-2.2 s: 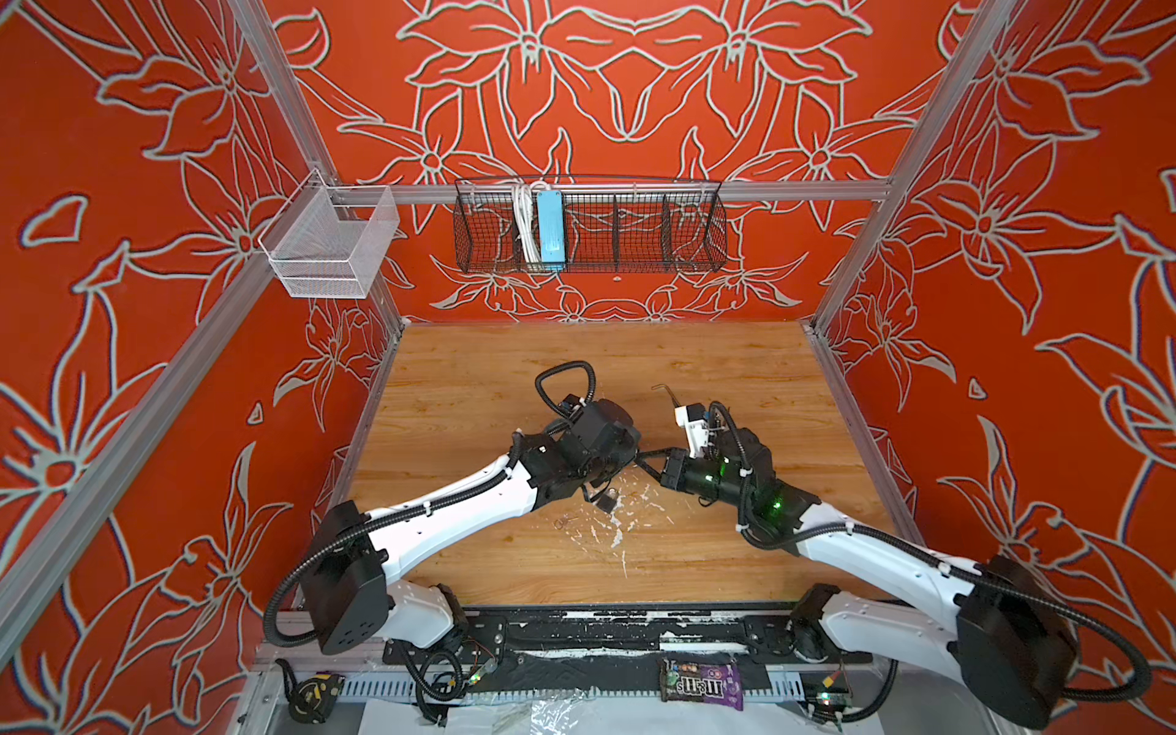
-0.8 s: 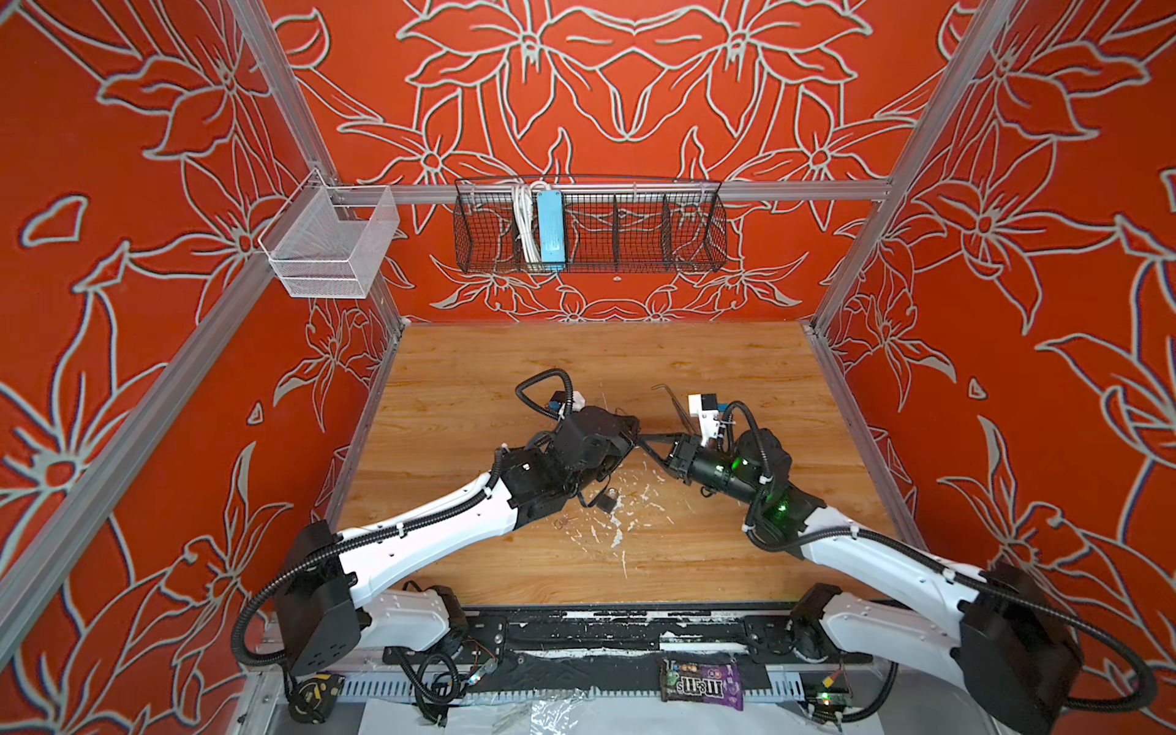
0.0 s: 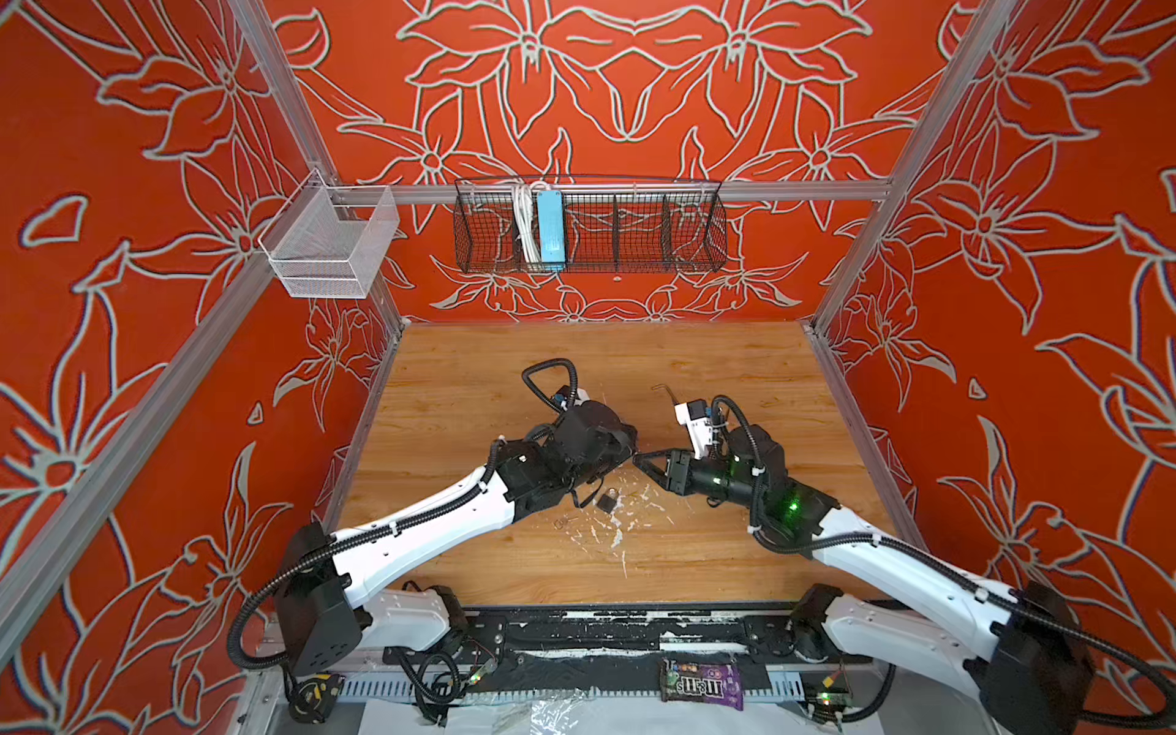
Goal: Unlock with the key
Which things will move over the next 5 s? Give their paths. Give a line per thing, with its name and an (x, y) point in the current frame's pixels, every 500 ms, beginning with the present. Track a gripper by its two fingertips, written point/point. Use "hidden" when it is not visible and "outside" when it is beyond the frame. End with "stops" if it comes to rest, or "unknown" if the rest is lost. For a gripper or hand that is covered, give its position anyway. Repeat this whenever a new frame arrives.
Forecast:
small black padlock: hidden hidden (612, 454) (613, 454) (616, 455) (616, 457) (614, 459) hidden (559, 458) stops
robot's left gripper: (623, 440)/(635, 431) (603, 437)/(618, 437) (599, 458)/(612, 466) (602, 457)/(614, 467) (603, 458)/(615, 468) (604, 458)/(615, 469) (601, 456)/(613, 465) (571, 440)/(585, 443) (555, 453)/(568, 452) stops
robot's right gripper: (633, 461)/(640, 461) (640, 459)/(652, 457) (620, 449)/(635, 448) (604, 440)/(622, 439) (610, 441)/(629, 437) (614, 446)/(633, 440) (635, 456)/(652, 452) (653, 482)/(670, 478) (648, 511)/(666, 508) stops

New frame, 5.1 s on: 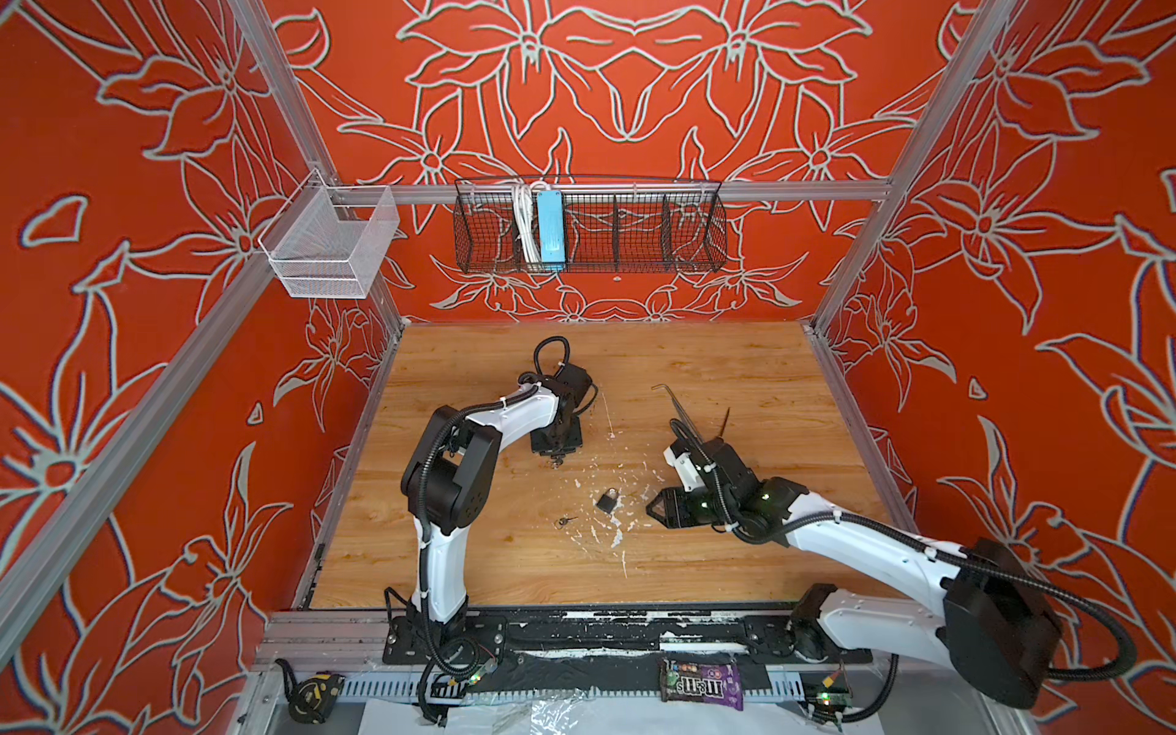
robot's left gripper: (552, 451)/(564, 449) (548, 456)/(573, 452) (529, 448)/(572, 436) (504, 474)/(547, 460) (484, 489)/(528, 471) (465, 493)/(509, 471) stops
robot's right gripper: (647, 511)/(665, 509) (649, 513)/(666, 511) (640, 519)/(658, 515) (583, 547)/(602, 538) (556, 541)/(580, 532) (549, 532)/(575, 523) (530, 521)/(552, 509) (544, 527)/(561, 513) (554, 530)/(564, 519) stops

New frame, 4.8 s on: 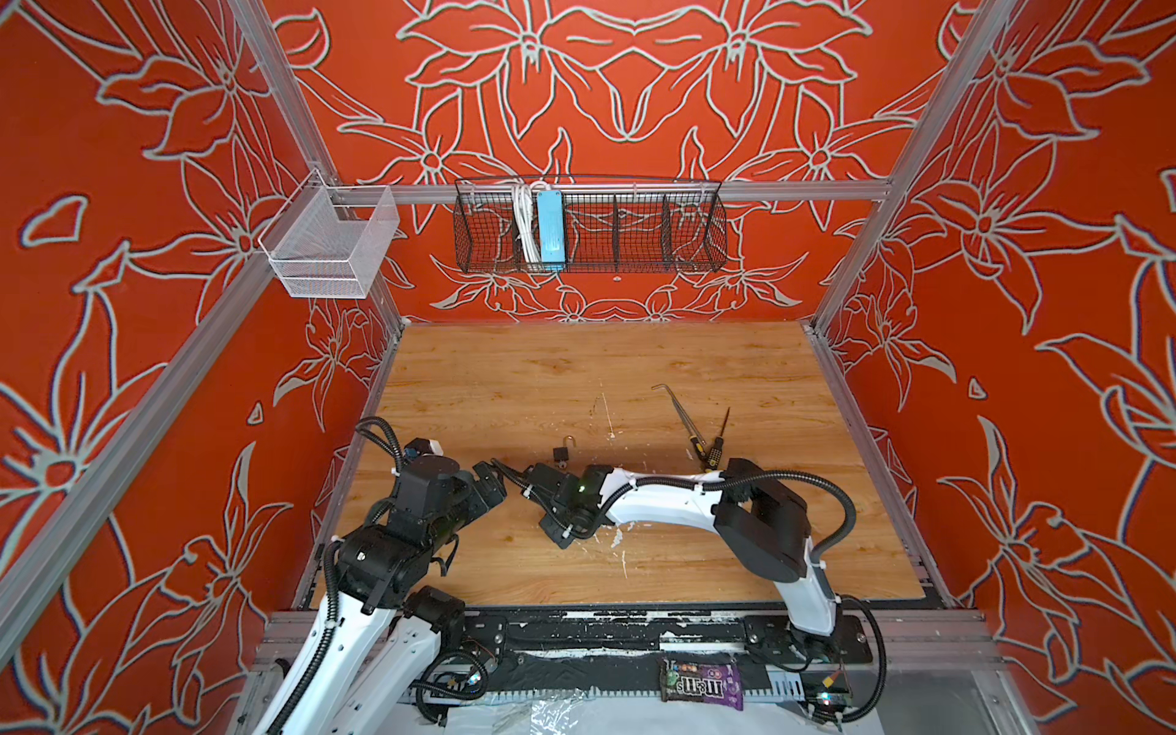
robot's left gripper: (459, 498)/(500, 471) (461, 498)/(502, 471) (463, 498)/(503, 471) (463, 498)/(503, 471) (492, 490)/(524, 460) (537, 478)/(563, 447) (573, 477)/(594, 442) (596, 484)/(615, 446) (601, 468)/(612, 431) (595, 463)/(601, 434) (589, 462)/(593, 441)
robot's right gripper: (557, 527)/(563, 521) (559, 522)/(561, 520) (560, 518)/(560, 518) (570, 519)/(570, 519) (582, 521)/(582, 521) (599, 514)/(600, 514) (613, 481)/(613, 481) (599, 464)/(599, 464) (589, 467)/(589, 467) (590, 473)/(590, 473) (596, 475)/(596, 475)

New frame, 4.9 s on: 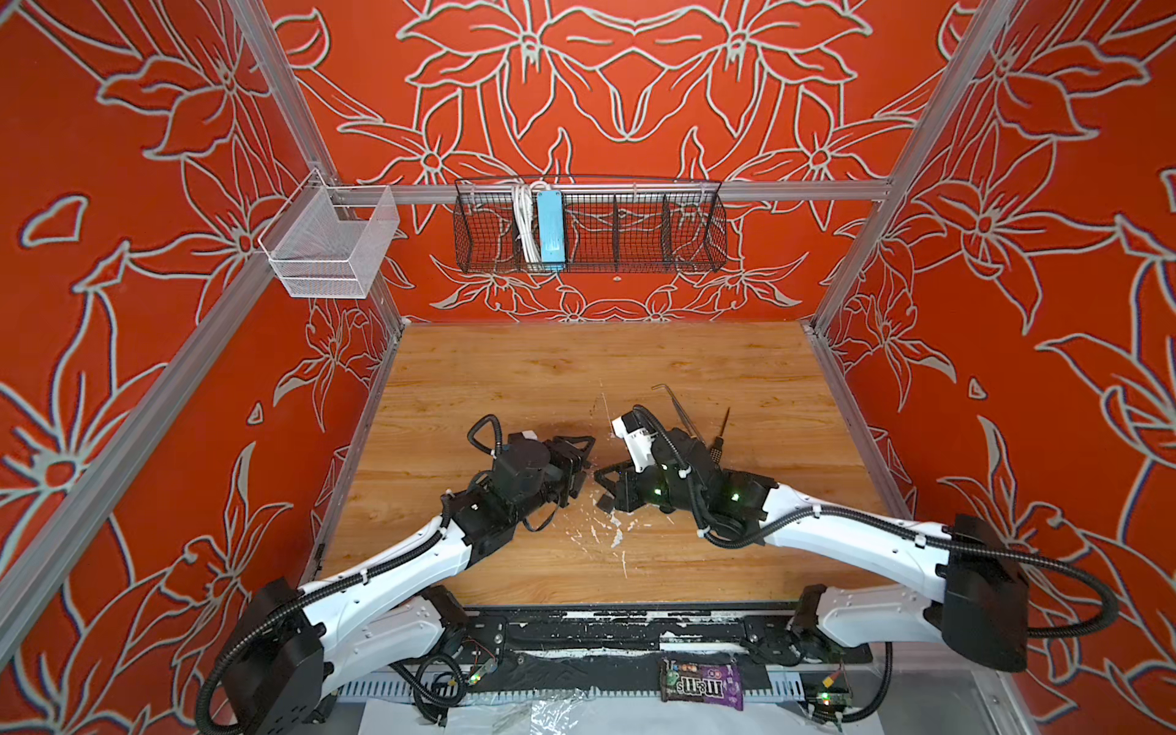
small metal key: hidden hidden hidden hidden hidden (599, 458) (601, 445) (605, 441) (609, 438) (610, 437) (626, 439)
robot's left gripper: (589, 462)/(594, 440) (587, 458)/(590, 448) (587, 454)/(587, 453) (586, 455)/(586, 454) (589, 442)/(590, 441) (604, 431)/(604, 431) (609, 422)/(610, 422) (617, 415)/(618, 414) (619, 413)/(620, 413) (619, 412)/(620, 412) (605, 416)/(626, 411)
robot's right gripper: (595, 475)/(596, 475) (596, 476)/(596, 476) (596, 476)/(596, 476) (597, 482)/(605, 478) (609, 475)/(623, 470) (602, 463)/(611, 463) (603, 446)/(607, 447) (607, 446)/(608, 446) (610, 444)/(610, 444) (610, 443)/(610, 443) (620, 444)/(620, 444)

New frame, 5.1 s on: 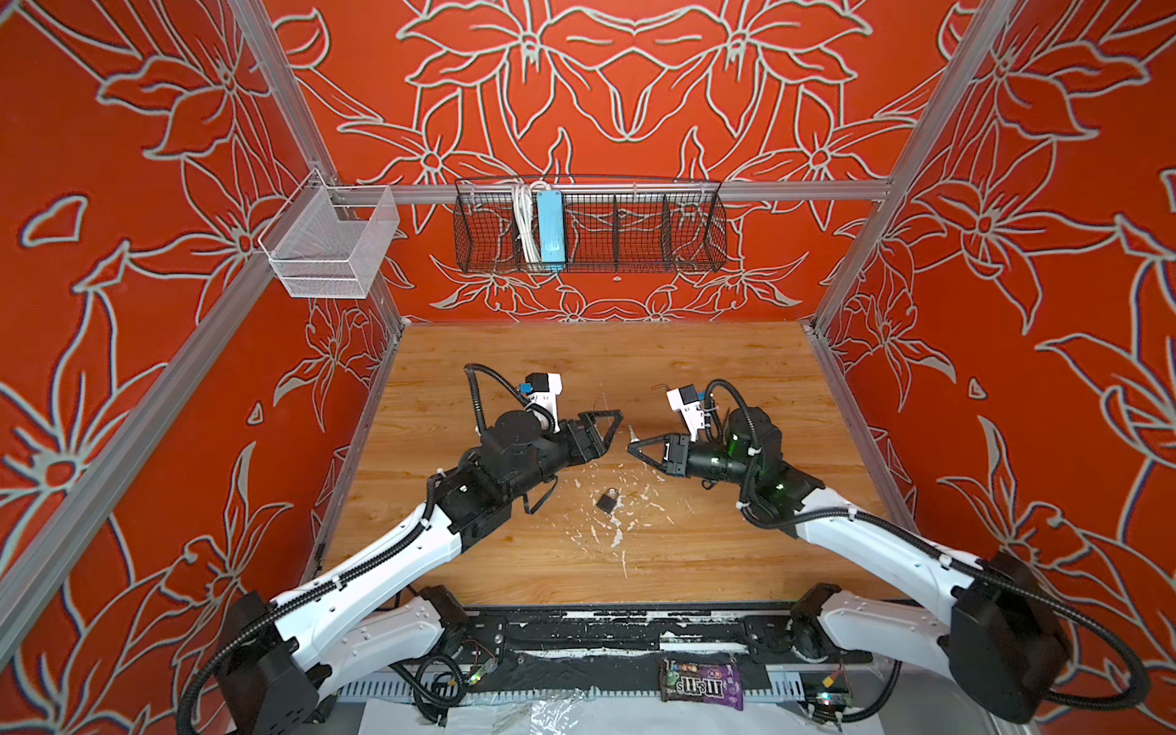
small metal key: (630, 439) (652, 480) (663, 498) stops
robot's left gripper: (595, 423)/(621, 416) (574, 466)/(617, 455) (590, 492)/(629, 495) (598, 497)/(630, 503) (595, 500)/(624, 506) (599, 505)/(627, 511) (602, 508)/(625, 510) (601, 506)/(622, 507) stops
robot's right gripper: (629, 449)/(629, 449) (655, 489)/(656, 489) (667, 508)/(667, 508) stops

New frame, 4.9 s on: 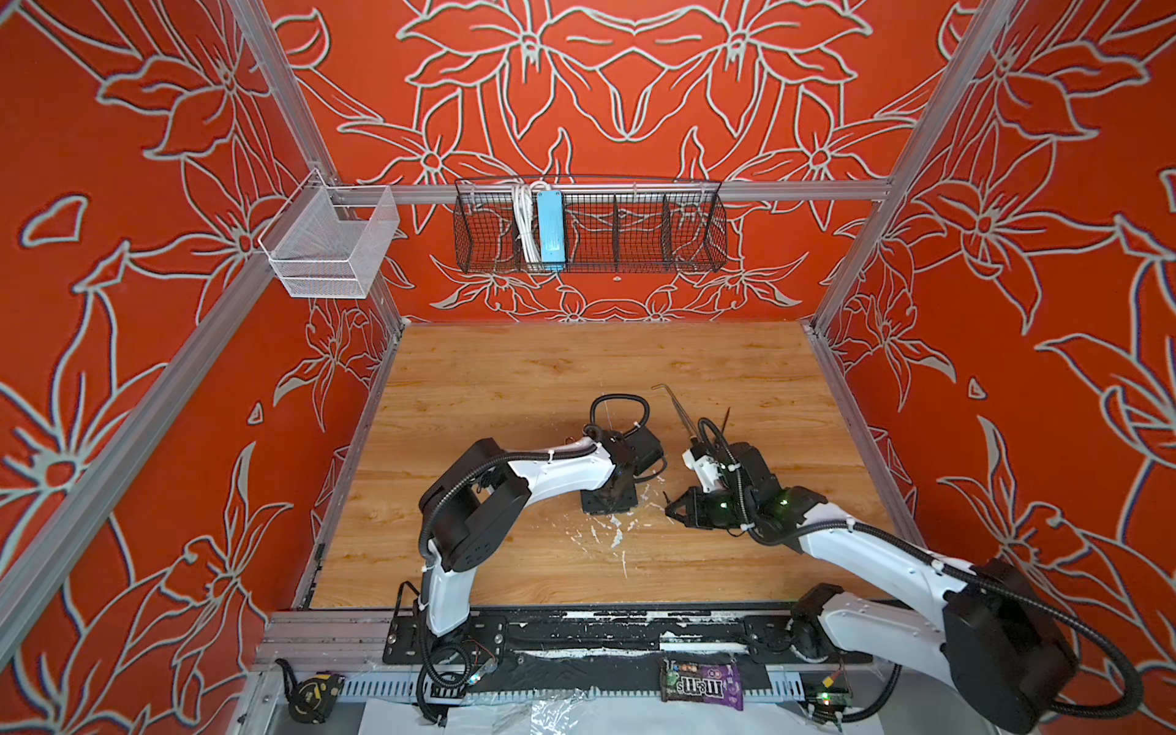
small metal key: (665, 502) (660, 503) (639, 500) (620, 495) (613, 489) (614, 486) (614, 485) (616, 484) stops
robot's left gripper: (600, 507)/(615, 506) (606, 491)/(620, 486) (605, 472)/(617, 464) stops
robot's right gripper: (667, 512)/(667, 512) (662, 513)/(663, 513) (642, 510)/(642, 510) (616, 503)/(616, 503) (612, 493)/(612, 493) (616, 491)/(616, 491) (614, 490)/(615, 490) (619, 488)/(619, 488) stops

